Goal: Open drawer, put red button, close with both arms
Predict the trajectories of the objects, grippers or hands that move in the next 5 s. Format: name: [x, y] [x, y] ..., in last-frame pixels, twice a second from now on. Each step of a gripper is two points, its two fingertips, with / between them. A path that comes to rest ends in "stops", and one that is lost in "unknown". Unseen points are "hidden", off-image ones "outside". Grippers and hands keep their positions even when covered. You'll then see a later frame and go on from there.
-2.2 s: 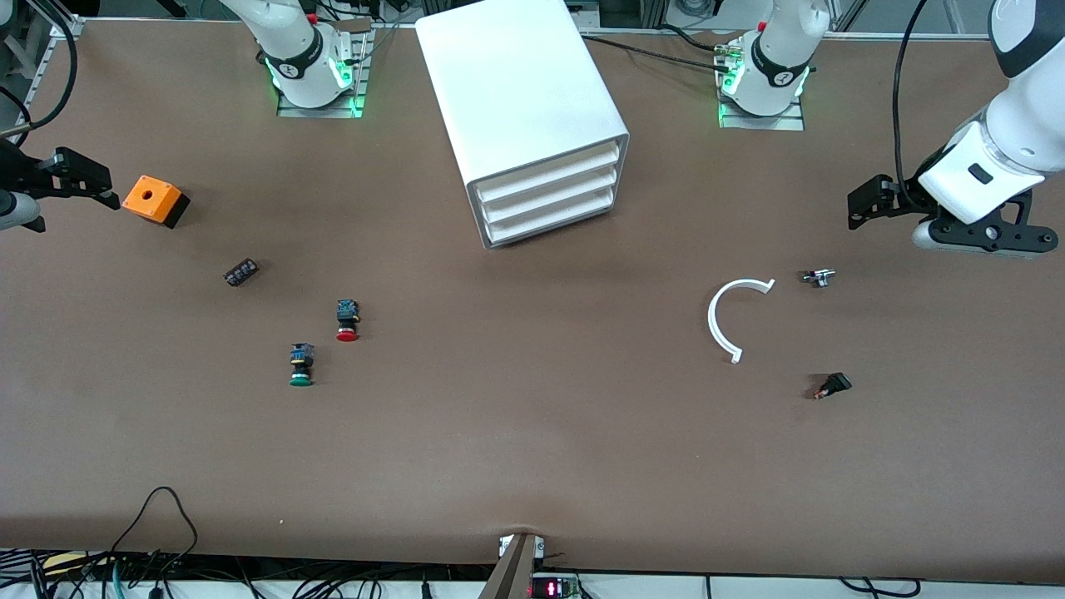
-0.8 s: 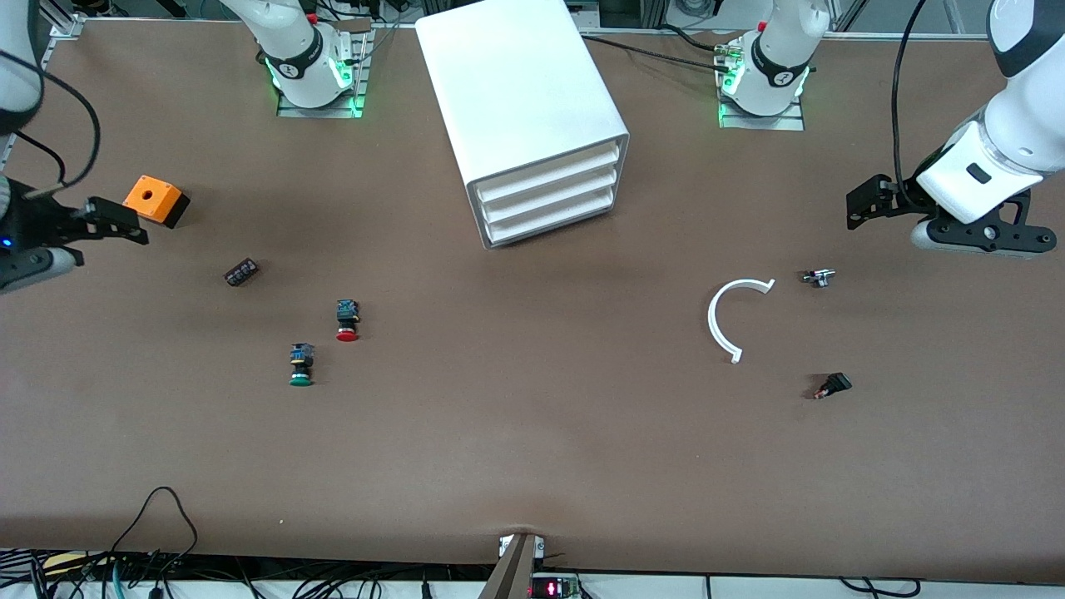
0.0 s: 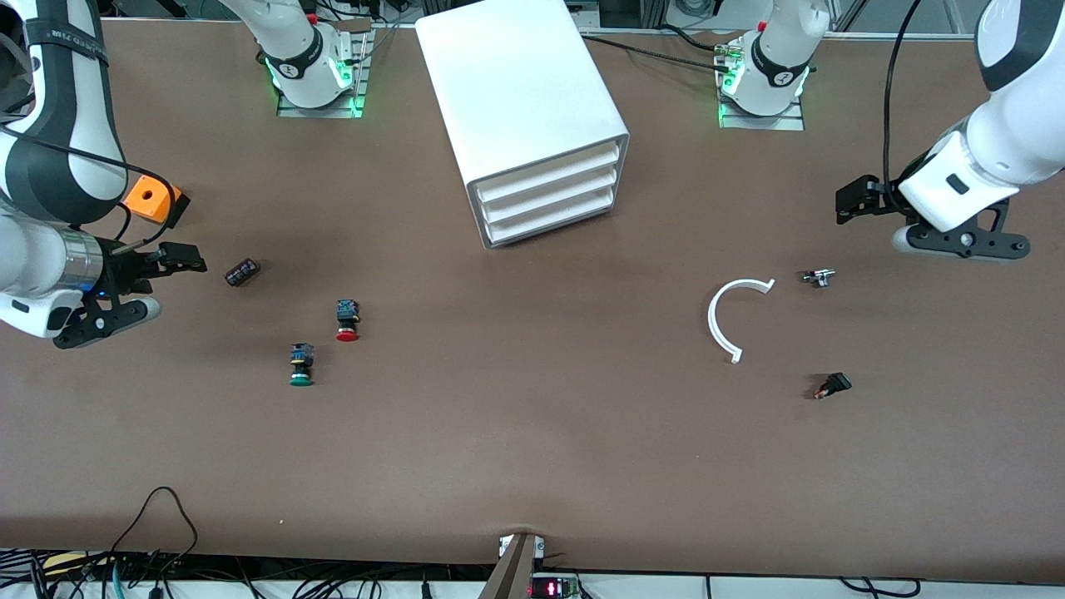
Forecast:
robot's left gripper: [840, 218]/[904, 225] [809, 213]/[869, 224] [716, 218]/[759, 235] [662, 232]/[684, 259] [625, 224]/[631, 251] [602, 204]/[600, 231] [595, 198]/[588, 223] [596, 188]/[589, 210] [582, 182]/[583, 206] [576, 180]/[577, 194] [575, 183]/[575, 187]
robot's right gripper: [151, 286]/[201, 266] [165, 298]/[214, 278] [232, 317]/[281, 299] [248, 325]/[294, 309] [272, 328]/[317, 313] [283, 344]/[327, 330] [302, 337]/[345, 325] [319, 326]/[362, 315] stops

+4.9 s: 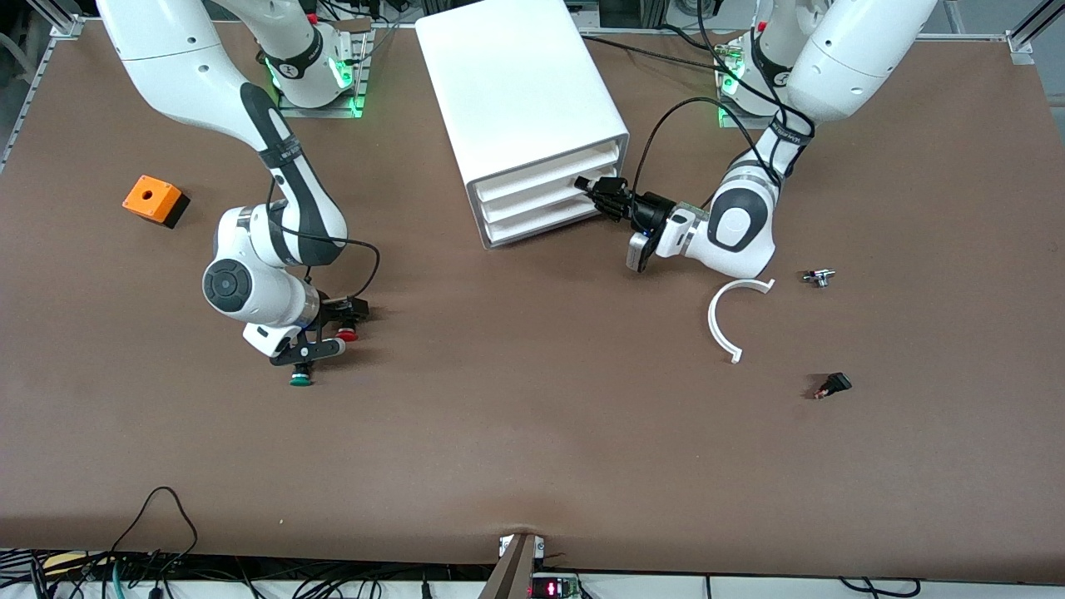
red push button: [348, 319] [348, 319] [344, 320] [344, 322] [337, 335] [337, 344] [365, 337] [394, 330] [431, 313] [478, 285] [512, 261]
white drawer: [532, 148] [533, 148] [540, 166] [552, 198] [558, 213] [561, 221] stops
robot's left gripper: [575, 182]/[576, 187] [575, 183]/[575, 187] [581, 194]/[581, 198] [594, 225]/[594, 229] [603, 243]/[604, 246] [606, 246]/[606, 250] [619, 251]/[619, 266] [638, 250]/[645, 271] [668, 251]/[687, 274] [731, 254]/[766, 280] [812, 260]/[867, 281]
robot's right gripper: [318, 324]/[359, 315] [326, 323]/[356, 317] [333, 322]/[352, 319] [336, 323]/[354, 319] [331, 334]/[350, 330] [312, 352]/[332, 343] [306, 361]/[326, 346] [358, 351]/[376, 332] [422, 325]/[435, 305] [477, 295]/[484, 275] [514, 268]/[515, 249]

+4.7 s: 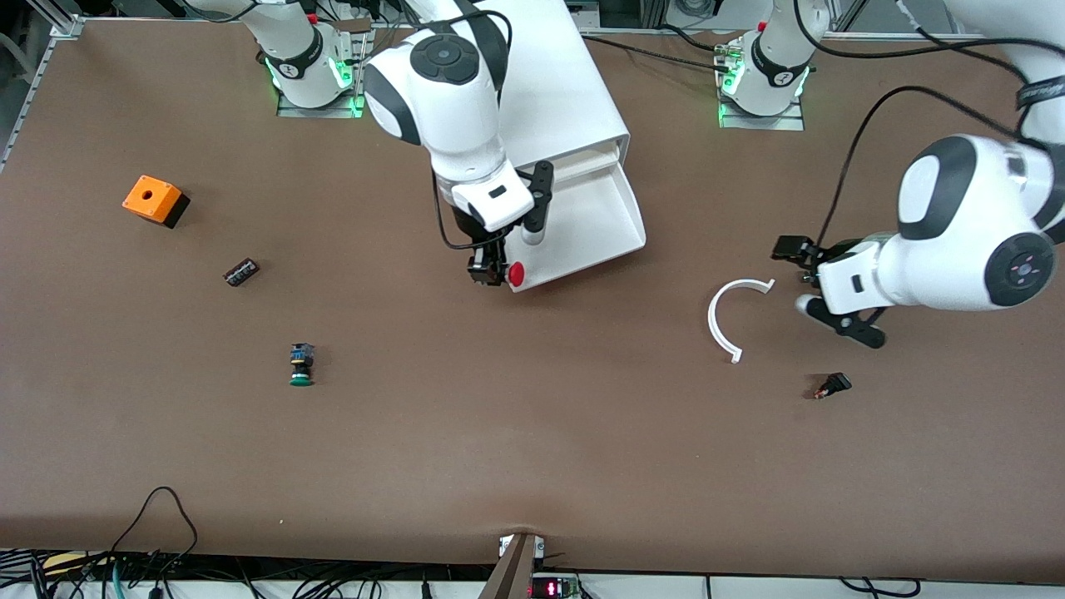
red push button: [501, 271] [522, 252] [543, 233] [550, 230] stops
robot's left gripper: [775, 254]/[820, 278] [827, 256]/[890, 274] [854, 279]/[924, 283] [869, 298]/[935, 297] [866, 295]/[933, 295] [865, 292]/[933, 291] [879, 258]/[946, 258] [867, 250]/[934, 250] [863, 240]/[929, 241] [841, 232]/[906, 234] [777, 244]/[834, 245]
robot's right gripper: [493, 284]/[498, 265] [524, 259]/[524, 240] [545, 244]/[542, 225] [551, 240]/[545, 222] [554, 241]/[548, 224] [560, 248]/[550, 219] [553, 270]/[545, 227] [501, 293]/[509, 243] [446, 301]/[471, 247] [360, 275]/[408, 224] [225, 299]/[285, 265]

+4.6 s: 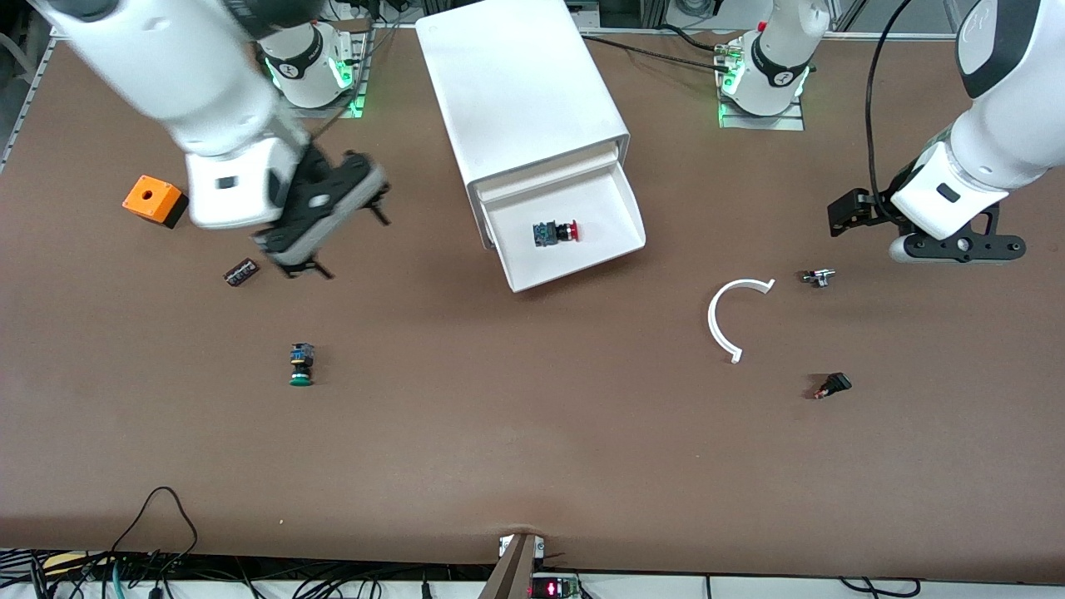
red push button: [556, 233] [556, 233] [556, 233] [556, 233] [556, 233] [551, 222] [545, 208] [539, 195] hidden hidden hidden
white drawer: [561, 221] [561, 221] [561, 221] [561, 221] [561, 221] [554, 205] [547, 186] [539, 166] [534, 153] stops
robot's left gripper: [834, 231]/[897, 232] [758, 253]/[813, 255] [665, 289]/[716, 278] [606, 303]/[655, 293] [576, 308]/[623, 297] [564, 286]/[610, 275] [554, 265]/[599, 254] [543, 240]/[589, 230] [539, 223]/[584, 214] [536, 217]/[581, 209] [538, 214]/[583, 206]
robot's right gripper: [329, 274]/[381, 226] [203, 302]/[263, 274] [130, 299]/[195, 284] [73, 285]/[138, 267] [67, 276]/[133, 257] [63, 269]/[129, 250] [59, 259]/[125, 241] [49, 244]/[115, 227] [47, 241]/[114, 223] [42, 233]/[110, 216] [39, 236]/[108, 219]

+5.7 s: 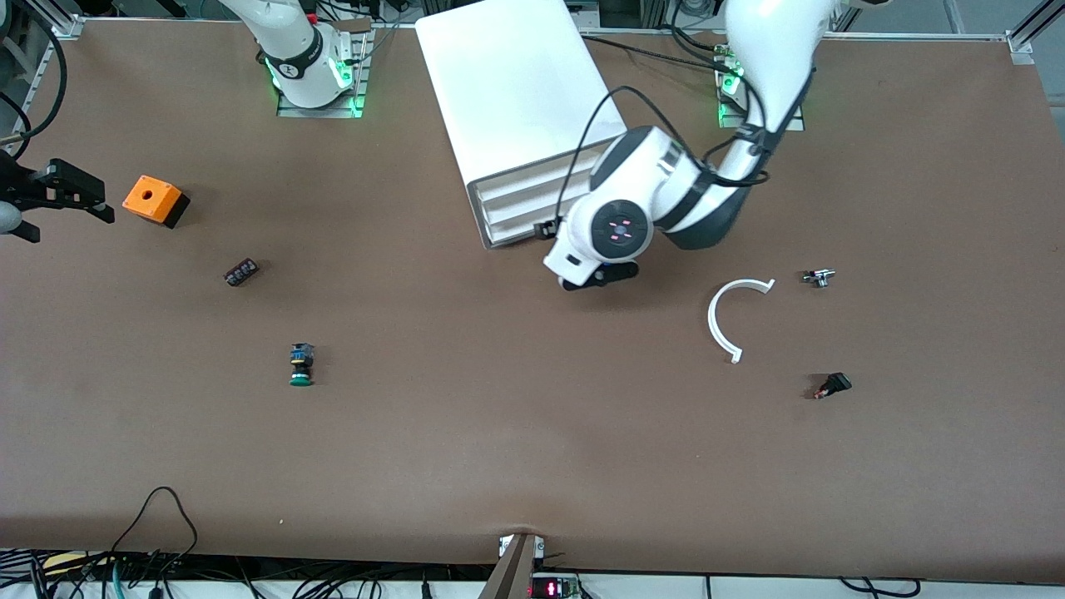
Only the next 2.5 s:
robot's left gripper: [550, 226]/[597, 216] [615, 261]/[666, 253] [730, 292]/[788, 298] [819, 289]/[882, 301] [865, 264]/[933, 275] [881, 248]/[948, 255]

